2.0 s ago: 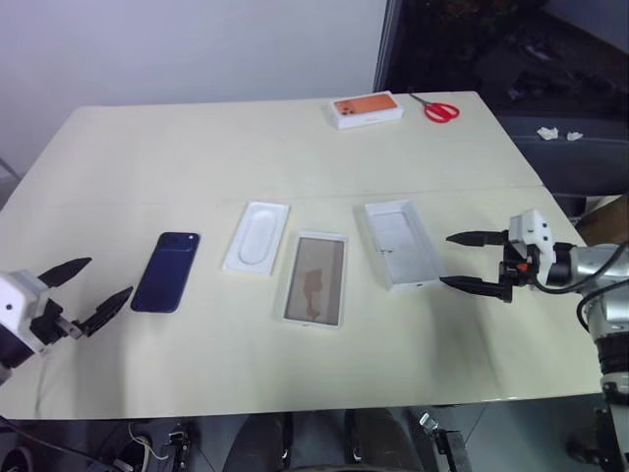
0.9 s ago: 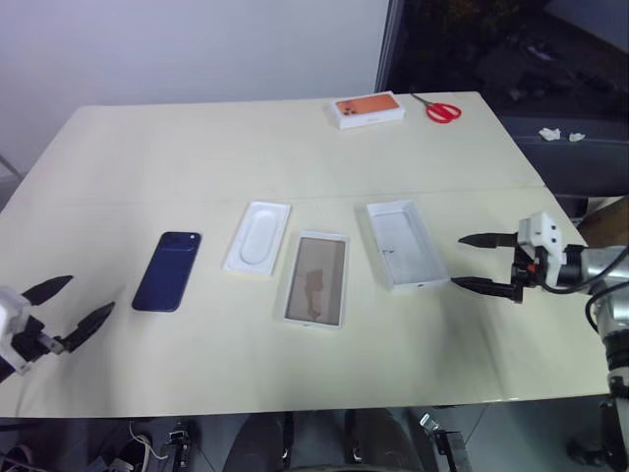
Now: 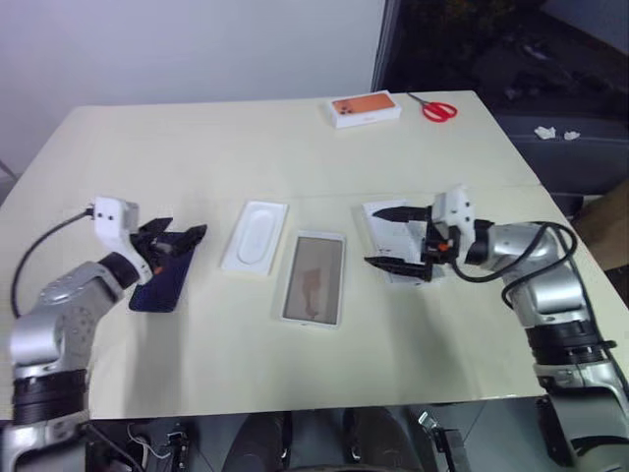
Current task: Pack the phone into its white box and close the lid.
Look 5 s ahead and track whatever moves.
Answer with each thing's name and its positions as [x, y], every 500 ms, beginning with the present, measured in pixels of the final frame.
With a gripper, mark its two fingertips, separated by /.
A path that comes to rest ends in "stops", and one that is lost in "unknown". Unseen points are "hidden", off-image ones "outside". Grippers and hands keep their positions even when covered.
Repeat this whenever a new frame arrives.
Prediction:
white insert tray: [257, 237] [257, 237] [258, 236] [259, 236] [262, 236] [262, 236] [278, 246] [309, 269] [313, 273] stops
left gripper: [173, 218]/[207, 225] [230, 226]/[257, 226] [243, 239]/[255, 233] [246, 242]/[255, 233] [245, 244]/[252, 237] [245, 242]/[249, 237] [257, 251]/[261, 247] [289, 272]/[293, 267] [300, 276]/[311, 269] [249, 256]/[275, 261] [239, 249]/[266, 261]
right gripper: [371, 214]/[364, 259] [354, 214]/[344, 260] [359, 212]/[347, 258] [358, 209]/[346, 256] [358, 209]/[346, 256] [358, 210]/[346, 256] [366, 220]/[357, 264] [377, 235]/[371, 278] [375, 231]/[368, 274] [363, 221]/[352, 263] [350, 238]/[343, 267]

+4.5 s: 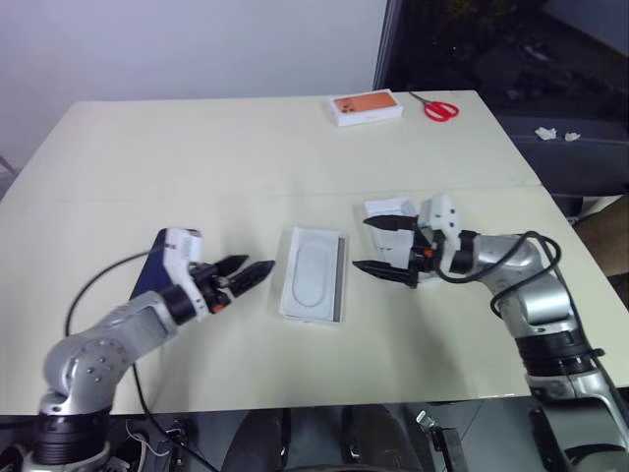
white insert tray: [311, 272] [313, 273] [315, 273] [319, 274] [324, 274] [323, 274] [323, 274] [323, 274] [321, 274] [314, 270] [313, 269]
left gripper: [249, 256]/[275, 261] [239, 249]/[266, 261] [230, 243]/[256, 261] [224, 236]/[251, 257] [224, 234]/[252, 255] [227, 237]/[255, 258] [243, 253]/[266, 273] [273, 271]/[278, 273] [279, 274]/[284, 276] [284, 274]/[288, 277] [263, 271]/[268, 273]
right gripper: [363, 221]/[352, 263] [350, 238]/[343, 267] [337, 254]/[334, 271] [332, 266]/[331, 275] [333, 268]/[333, 274] [320, 258]/[320, 264] [325, 251]/[325, 255] [361, 257]/[360, 261] [352, 266]/[351, 270] [341, 266]/[341, 270] [351, 251]/[350, 255]

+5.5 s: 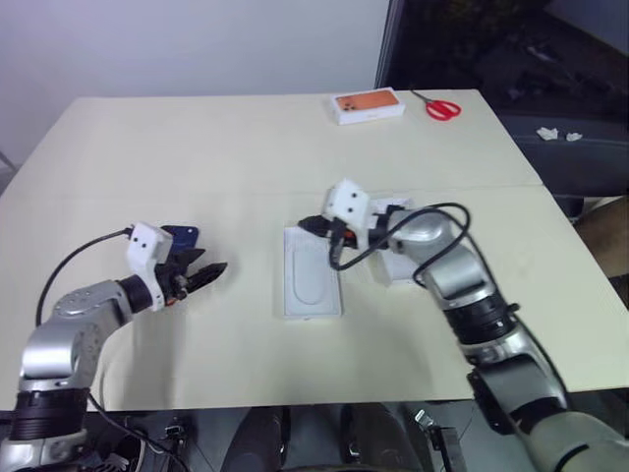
dark blue phone: [165, 269] [165, 269] [159, 267] [167, 269] [189, 276] [196, 279] [204, 279] [211, 277] [212, 274] [204, 276] [201, 280]
left gripper: [206, 250]/[228, 264] [148, 247]/[174, 258] [114, 252]/[142, 255] [149, 260]/[166, 261] [172, 265]/[184, 266] [177, 270]/[186, 268] [183, 277]/[193, 273] [196, 279]/[208, 273] [209, 276]/[223, 269] [216, 277]/[227, 268] [212, 279]/[219, 273]
right gripper: [298, 221]/[297, 225] [248, 230]/[247, 234] [217, 242]/[216, 246] [224, 252]/[223, 255] [219, 271]/[219, 274] [220, 274]/[220, 278] [227, 270]/[227, 274] [234, 266]/[234, 270] [236, 266]/[236, 270] [231, 270]/[231, 274] [229, 271]/[229, 275]

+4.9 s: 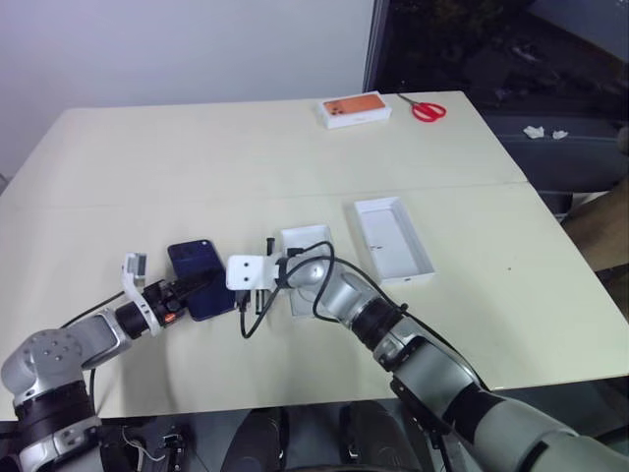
dark blue phone: [201, 279] [201, 282] [201, 278] [200, 277] [212, 268] [209, 259] [207, 262] [206, 265] [204, 263] [200, 257] [259, 243]
white insert tray: [314, 269] [314, 269] [314, 269] [317, 269] [318, 270] [321, 270] [321, 272] [319, 272] [306, 263] [285, 258] [284, 258]
white box base: [314, 271] [314, 271] [314, 271] [317, 271] [318, 272] [321, 272] [321, 274] [319, 274] [306, 265] [285, 260] [284, 260]
left gripper: [211, 278]/[219, 271] [213, 283]/[219, 277] [212, 287]/[218, 281] [209, 286]/[214, 281] [218, 276]/[223, 270] [215, 268]/[220, 262] [213, 270]/[218, 265] [213, 273]/[218, 268] [210, 270]/[215, 266] [206, 265]/[211, 261] [262, 254]/[267, 249]
right gripper: [229, 271]/[229, 275] [229, 271]/[229, 275] [230, 271]/[230, 275] [235, 252]/[233, 256] [292, 218]/[285, 256] [311, 269]/[315, 318] [313, 294]/[318, 332] [313, 302]/[316, 325] [298, 292]/[299, 314] [277, 276]/[273, 319] [337, 253]/[333, 292]

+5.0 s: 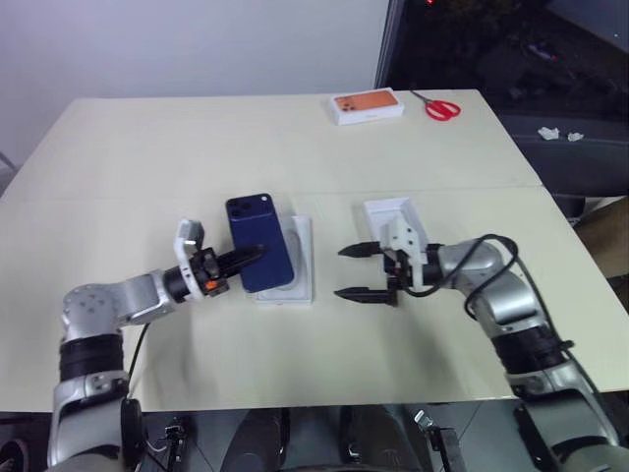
dark blue phone: [259, 243] [281, 254] [282, 252] [281, 253] [282, 255] [283, 257] [283, 257] [283, 257] [303, 263] [339, 274] [349, 275]
white insert tray: [284, 258] [284, 258] [283, 257] [283, 257] [283, 257] [283, 257] [283, 257] [283, 257] [303, 264] [340, 274] [350, 275]
white box base: [284, 260] [284, 260] [283, 259] [283, 259] [283, 259] [283, 259] [283, 259] [283, 259] [303, 265] [340, 275] [350, 277]
white box lid: [404, 242] [404, 242] [404, 242] [404, 242] [404, 242] [404, 242] [404, 242] [404, 242] [406, 242] [423, 241] [427, 241]
left gripper: [262, 254]/[267, 249] [278, 264]/[283, 260] [282, 253]/[290, 248] [274, 253]/[285, 248] [265, 256]/[276, 251] [257, 253]/[267, 250] [255, 239]/[265, 239] [240, 241]/[247, 241] [267, 261]/[273, 262] [306, 274]/[312, 275] [316, 273]/[322, 274]
right gripper: [337, 253]/[333, 292] [354, 244]/[350, 285] [350, 241]/[345, 282] [345, 235]/[339, 275] [340, 233]/[333, 272] [332, 231]/[325, 270] [318, 218]/[306, 255] [316, 239]/[313, 248] [328, 251]/[327, 255] [363, 263]/[362, 267] [374, 264]/[373, 268]

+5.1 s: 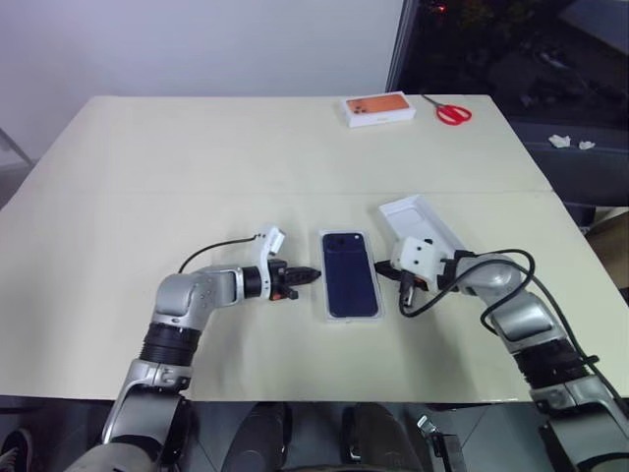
white box lid: [428, 241] [424, 239] [422, 237] [422, 237] [422, 237] [405, 211] [354, 180] [303, 215] [296, 259] [307, 260] [320, 259]
left gripper: [316, 272]/[322, 273] [296, 258]/[304, 259] [258, 242]/[275, 252] [251, 241]/[269, 261] [262, 253]/[282, 269] [257, 246]/[279, 263] [233, 222]/[254, 235] [216, 207]/[234, 217] [244, 234]/[257, 241] [276, 256]/[283, 256] [302, 258]/[308, 258]
right gripper: [374, 264]/[374, 267] [373, 266]/[372, 270] [390, 225]/[375, 265] [411, 232]/[393, 256] [415, 252]/[395, 278] [401, 231]/[392, 238] [356, 205]/[348, 205] [312, 242]/[304, 235] [303, 280]/[295, 274] [325, 272]/[316, 266] [368, 261]/[359, 258]

